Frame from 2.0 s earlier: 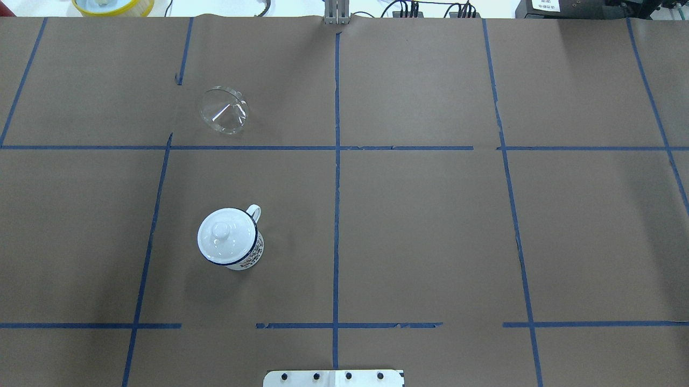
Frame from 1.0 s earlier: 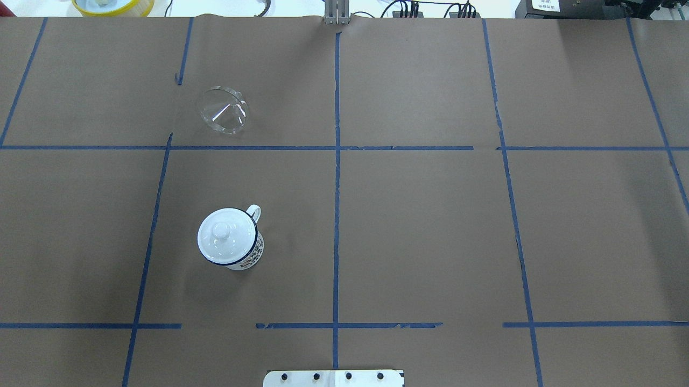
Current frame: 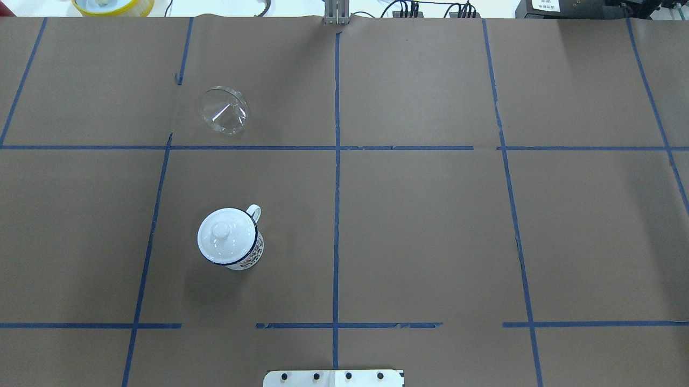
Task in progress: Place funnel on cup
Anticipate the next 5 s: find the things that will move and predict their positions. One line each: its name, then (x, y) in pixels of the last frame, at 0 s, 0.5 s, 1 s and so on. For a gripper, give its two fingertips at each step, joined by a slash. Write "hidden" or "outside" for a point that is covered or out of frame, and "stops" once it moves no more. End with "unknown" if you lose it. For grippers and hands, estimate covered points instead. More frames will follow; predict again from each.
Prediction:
white round lid: (227, 235) (227, 235) (227, 235) (227, 235) (227, 235) (227, 235) (227, 235) (228, 235) (229, 233) (190, 205) (150, 209)
robot's left gripper: outside outside/(23, 111) (71, 155)/(120, 155) (145, 195)/(195, 187) (190, 223)/(237, 213) (201, 236)/(242, 227) (210, 236)/(236, 230) (215, 235)/(233, 231) (215, 232)/(234, 227) (174, 204)/(193, 201) (129, 212)/(147, 210)

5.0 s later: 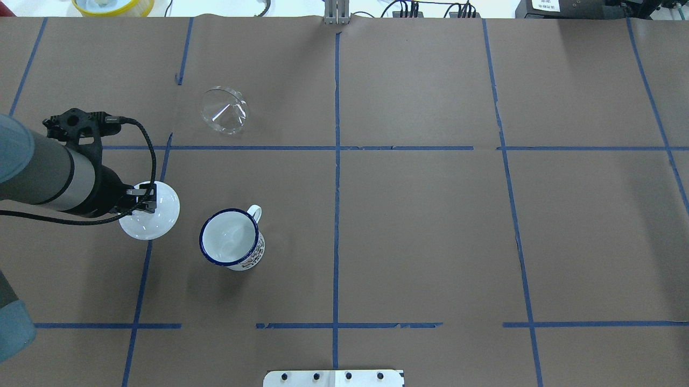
white round lid: (149, 210) (165, 225) (182, 223) stops
clear glass funnel: (224, 110) (224, 110) (224, 110) (224, 110) (224, 110) (224, 110) (224, 110) (224, 110) (216, 107) (203, 100) (169, 110)
robot's left gripper: (129, 212)/(147, 211) (148, 225)/(164, 223) (173, 222)/(188, 220) (160, 217)/(193, 214) (161, 170)/(203, 165) (196, 116)/(235, 104) (220, 105)/(249, 80) (224, 105)/(246, 83) (237, 93)/(240, 90) (224, 78)/(227, 74) (191, 90)/(195, 86)

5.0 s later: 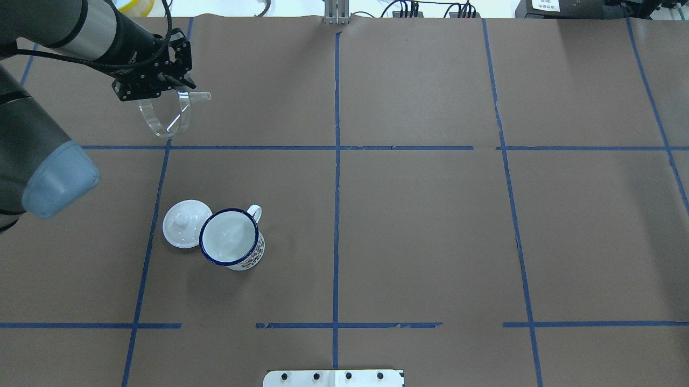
clear glass funnel: (167, 111) (184, 203) (201, 239) hidden hidden hidden hidden (226, 236) stops
robot's left gripper: (190, 92)/(195, 88) (208, 184)/(214, 181) (226, 228)/(232, 227) (234, 240)/(240, 239) (244, 237)/(249, 237) (251, 235)/(261, 234) (239, 231)/(287, 226) (207, 166)/(263, 163) (127, 73)/(180, 78) (4, 60)/(49, 68) outside

